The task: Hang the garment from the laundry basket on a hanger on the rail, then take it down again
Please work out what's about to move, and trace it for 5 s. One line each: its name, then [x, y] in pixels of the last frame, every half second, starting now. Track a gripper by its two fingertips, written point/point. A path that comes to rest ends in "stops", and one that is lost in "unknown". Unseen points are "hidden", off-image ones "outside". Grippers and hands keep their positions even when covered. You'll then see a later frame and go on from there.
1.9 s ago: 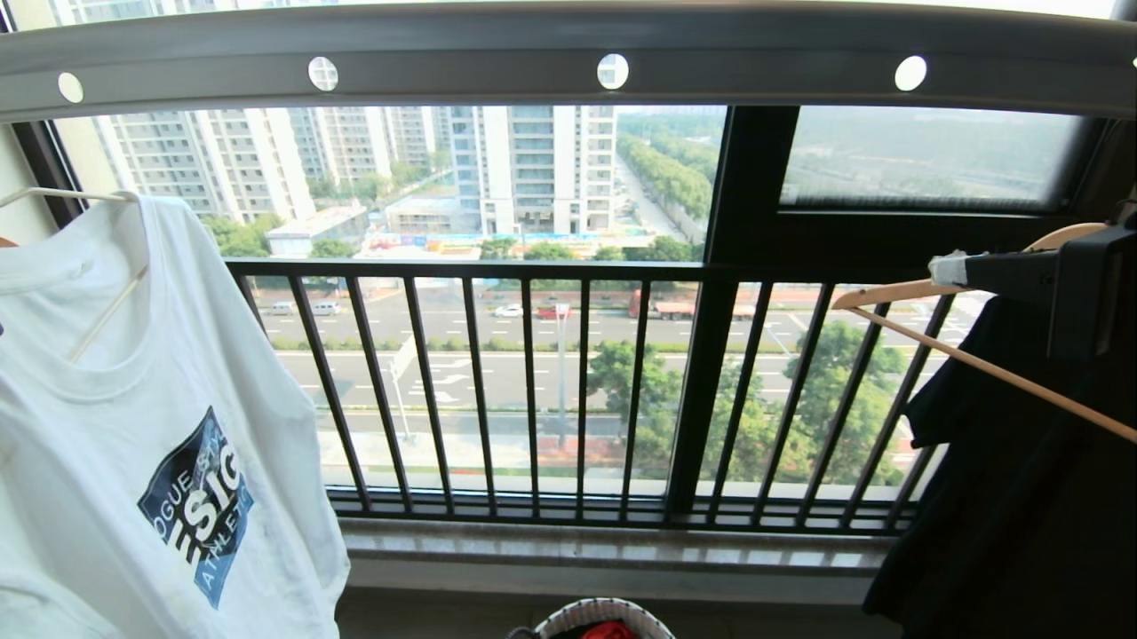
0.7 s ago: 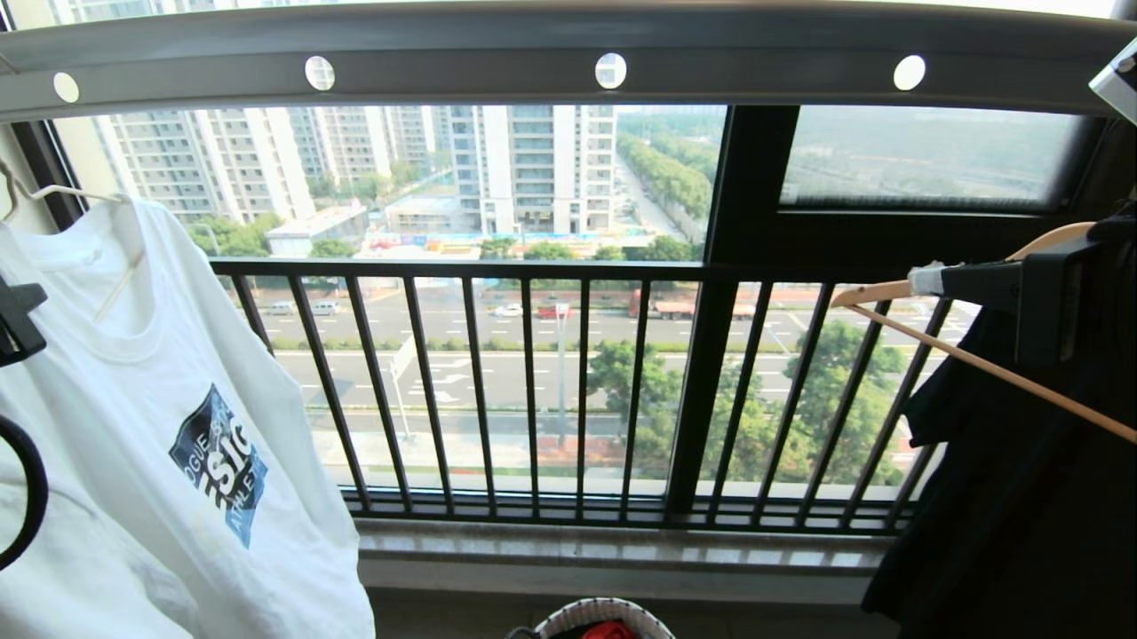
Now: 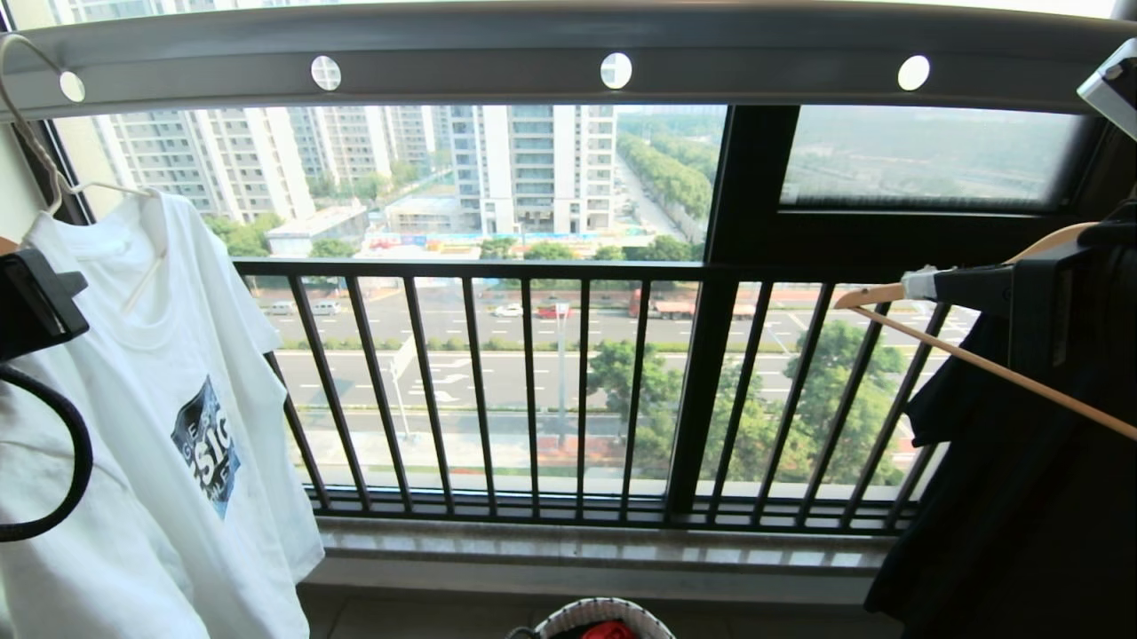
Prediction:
white printed T-shirt: [153, 437] [179, 444] [199, 451] [204, 454] [210, 458] [209, 461] [195, 461] [196, 458] [201, 459] [191, 457] [180, 457]
thin cream wire hanger: [78, 241] [107, 256] [114, 263] [121, 273] [128, 284] [130, 290] [130, 292] [135, 289] [135, 288] [130, 287] [122, 290]
robot's left gripper: [79, 283]/[90, 280] [108, 292]/[118, 289] [113, 297]/[123, 294] [116, 304]/[142, 296] [70, 356]/[159, 329] outside/[81, 351] outside outside outside outside outside
robot's right gripper: [910, 292]/[912, 291] [906, 296]/[908, 295] [898, 301]/[900, 300] [892, 303]/[894, 303] [896, 300]/[898, 300] [899, 299]/[901, 298] [897, 300]/[899, 299] [950, 288]/[952, 287] outside outside outside

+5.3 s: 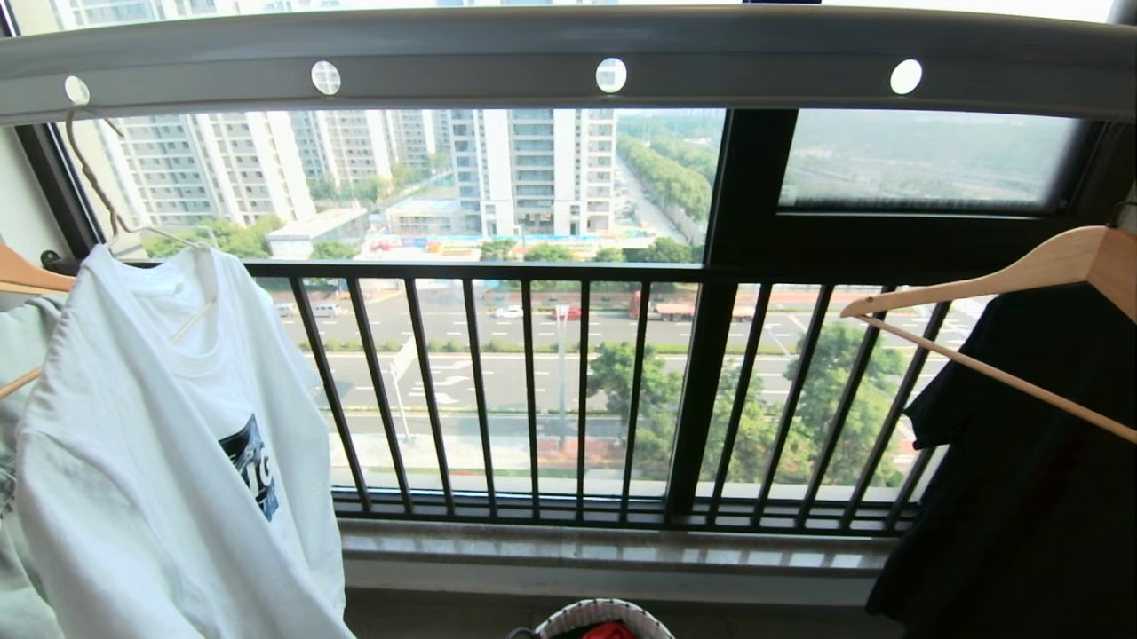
robot's right gripper: outside outside outside outside outside outside outside outside outside [972, 300]/[973, 300] [844, 308]/[846, 308]

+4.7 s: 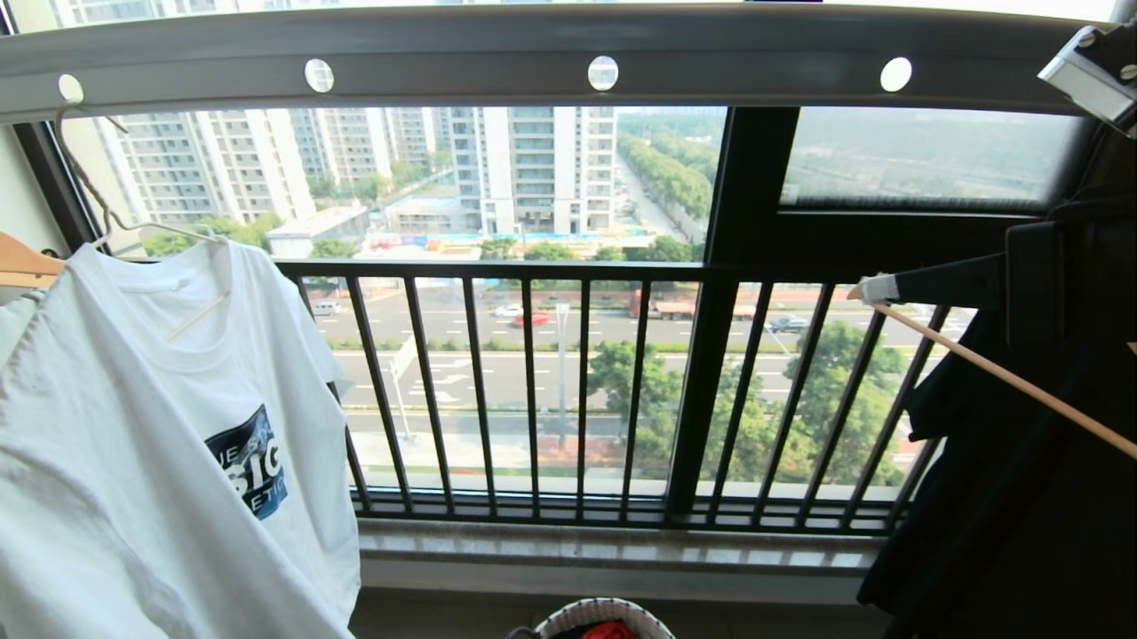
thin cream wire hanger: [116, 288] [112, 288] [111, 289] [110, 291] [112, 291] [105, 291] [92, 295] [74, 301] [74, 305] [104, 295] [131, 277]
robot's left gripper: outside outside outside [19, 627]/[162, 628] [56, 637]/[125, 637] outside outside outside outside outside outside
robot's right gripper: [870, 296]/[871, 296] [843, 312]/[845, 311] [852, 308]/[854, 307] [856, 305]/[858, 305] [856, 307]/[857, 307] [855, 309]/[856, 309] stops

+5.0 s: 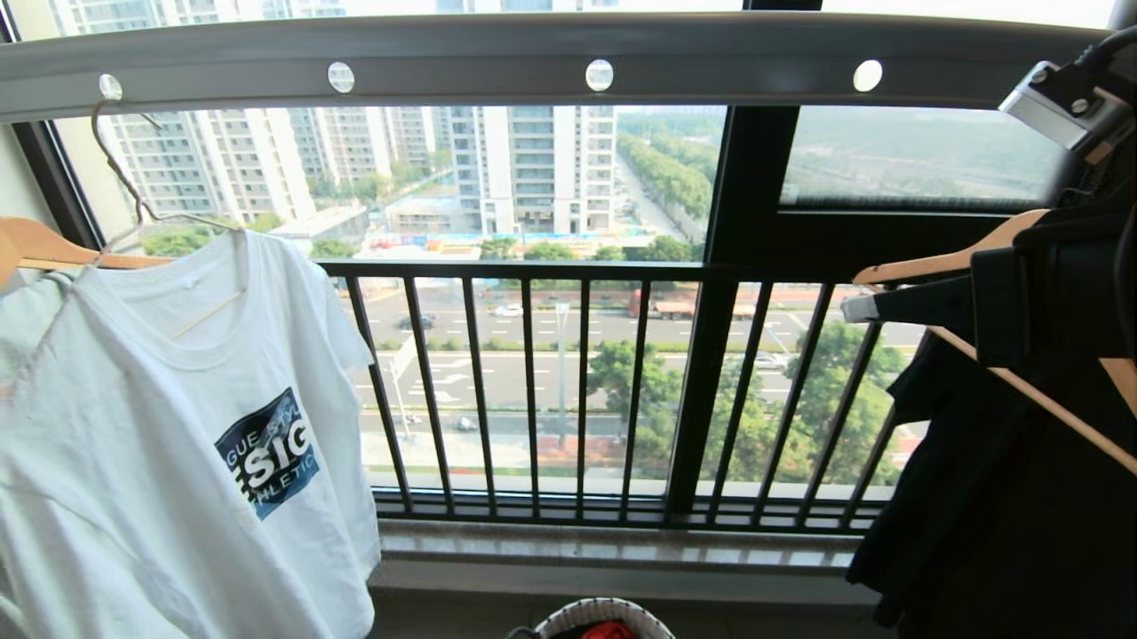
white printed T-shirt: [192, 444] [202, 432] [184, 458] [184, 467] [188, 459] [191, 449] [197, 442] [201, 438] [198, 443] [183, 449] [169, 449]
thin cream wire hanger: [131, 277] [138, 272] [100, 295] [73, 316] [86, 304] [106, 290] [123, 282] [123, 282] [105, 286] [91, 288] [74, 283]
robot's left gripper: outside outside outside outside outside outside/[103, 230] [37, 240]/[169, 242] [73, 235]/[197, 236] [133, 240]/[187, 240] [147, 228]/[155, 228] [123, 232]/[132, 232]

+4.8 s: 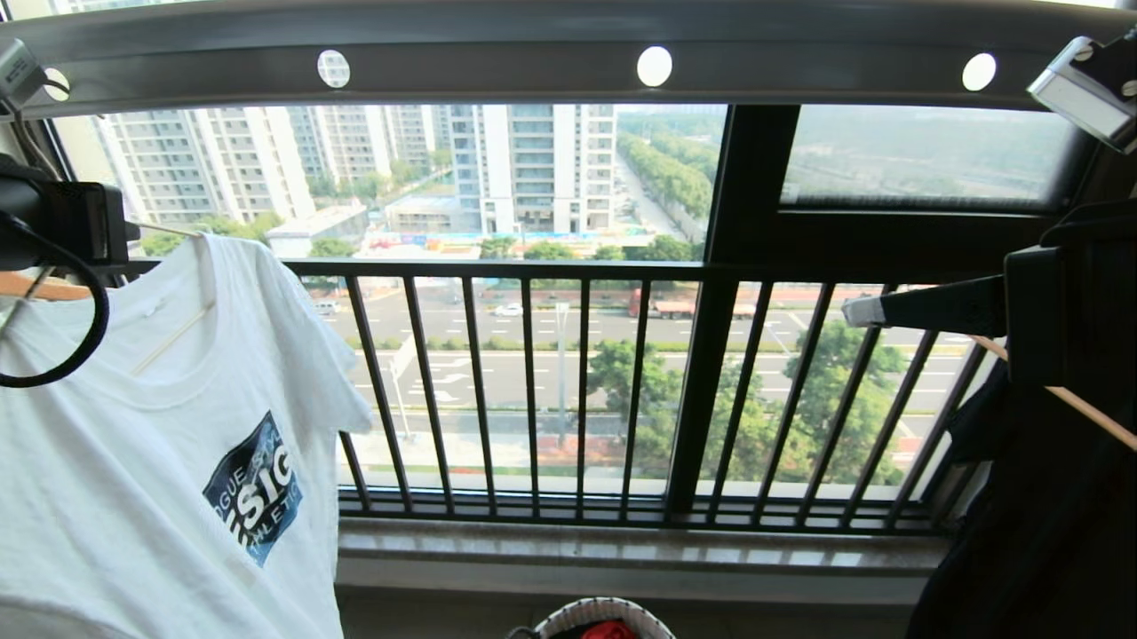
white printed T-shirt: [171, 451] [165, 445] [160, 439] [163, 441] [211, 471] [310, 501] [422, 517] [483, 521] [493, 520] [503, 519] [508, 517]
thin cream wire hanger: [85, 288] [58, 277] [31, 266] [18, 271] [80, 335] [225, 384] [385, 404] [451, 403] [468, 403] [484, 403] [492, 401]
robot's left gripper: [141, 233]/[149, 233] [93, 226]/[102, 227] [33, 163]/[43, 164] [31, 205]/[42, 205] [139, 271]/[146, 270] [309, 324]/[314, 324] [454, 356]/[459, 356] [486, 365]/[490, 365] [508, 373]/[513, 373] [520, 359]/[526, 360] [536, 358]/[541, 358]
robot's right gripper: [852, 318]/[853, 318] [851, 319]/[852, 318] [849, 322]/[850, 322] [845, 325]/[847, 325] [813, 360]/[814, 359] [764, 386]/[766, 385] [734, 385]/[735, 385] [668, 407]/[687, 400] [618, 402]/[678, 383] [576, 424]/[658, 397] [567, 421]/[655, 394]

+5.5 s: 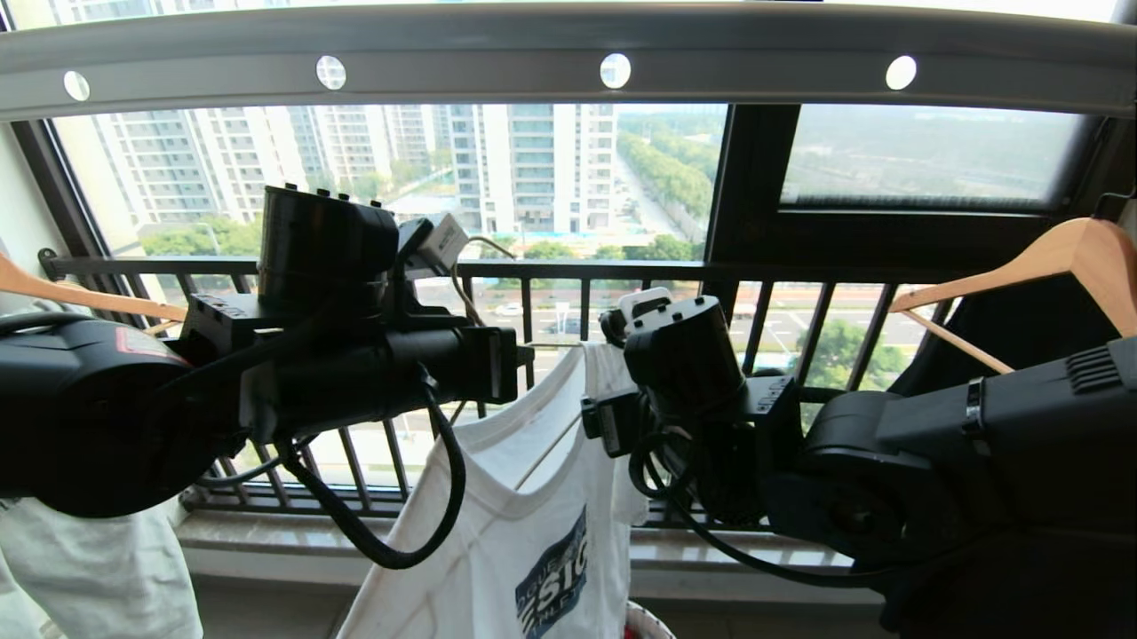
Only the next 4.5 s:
white printed T-shirt: [508, 515] [509, 511] [522, 515] [520, 507] [519, 504] [537, 503] [541, 502] [533, 501] [535, 493] [544, 483]
thin cream wire hanger: [492, 398] [494, 398] [497, 399] [497, 391] [500, 390] [510, 390] [513, 390] [510, 390] [501, 376] [490, 355]
robot's left gripper: [527, 347]/[533, 347] [533, 348]/[539, 348] [536, 347]/[542, 348] [532, 340]/[538, 340] [532, 342]/[538, 342] [531, 348]/[537, 348] [535, 351]/[541, 352] [535, 350]/[542, 350] [529, 340]/[535, 341] [513, 318]/[519, 318]
robot's right gripper: [589, 404]/[678, 378] [587, 399]/[677, 374] [590, 386]/[680, 365] [613, 369]/[701, 352] [634, 360]/[692, 349] [672, 345]/[674, 344] [697, 333]/[699, 333] [686, 344]/[687, 344] [683, 353]/[685, 353] [701, 341]/[703, 341]

